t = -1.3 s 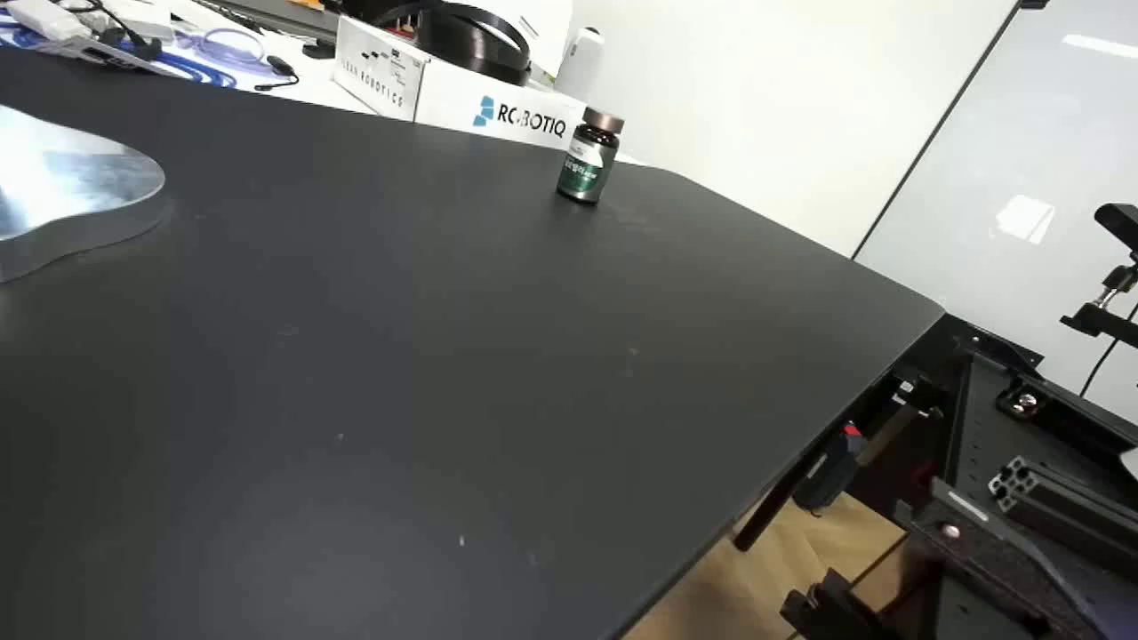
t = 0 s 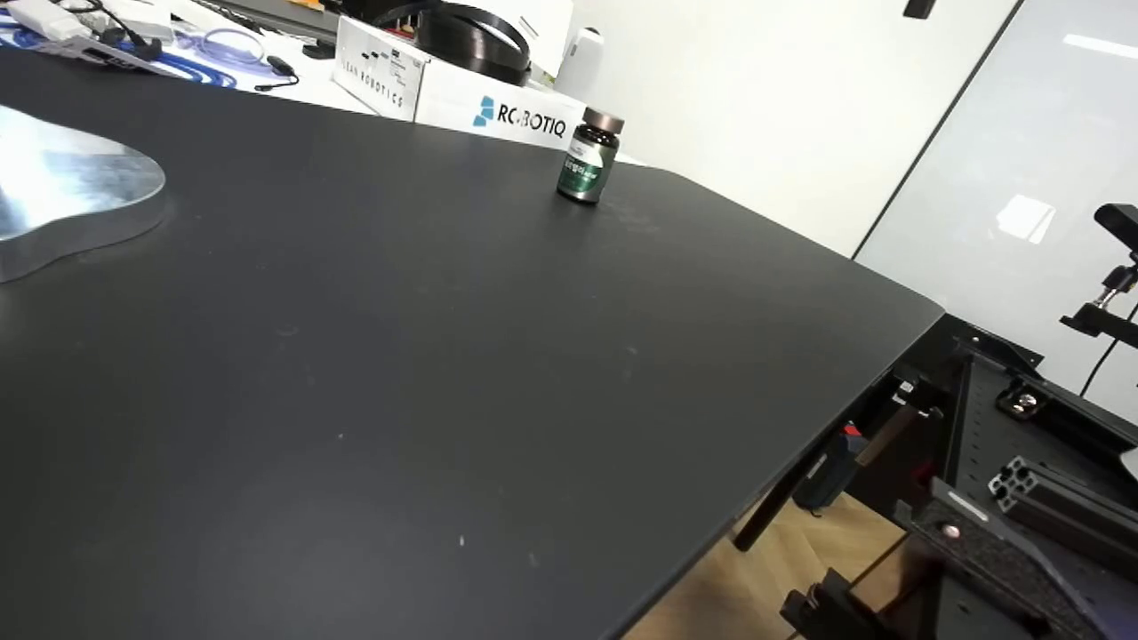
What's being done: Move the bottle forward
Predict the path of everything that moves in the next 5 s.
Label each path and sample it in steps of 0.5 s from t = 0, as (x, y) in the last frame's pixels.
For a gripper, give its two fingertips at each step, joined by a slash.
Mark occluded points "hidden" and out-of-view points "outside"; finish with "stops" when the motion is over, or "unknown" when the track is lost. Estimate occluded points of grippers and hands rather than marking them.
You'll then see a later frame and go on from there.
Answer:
small green bottle with bronze cap: (590, 156) (590, 156) (590, 156) (590, 156) (590, 156) (590, 156) (590, 156) (605, 141) (682, 131) (747, 183) (757, 222)
black robot gripper: (914, 18)/(921, 16) (753, 4)/(763, 6) (647, 11)/(660, 10) (618, 67)/(631, 65) (600, 96)/(612, 94) (599, 108)/(612, 104) (603, 121)/(612, 117) (619, 104)/(627, 102) (703, 91)/(706, 89) (771, 147)/(774, 143) (784, 188)/(786, 183)

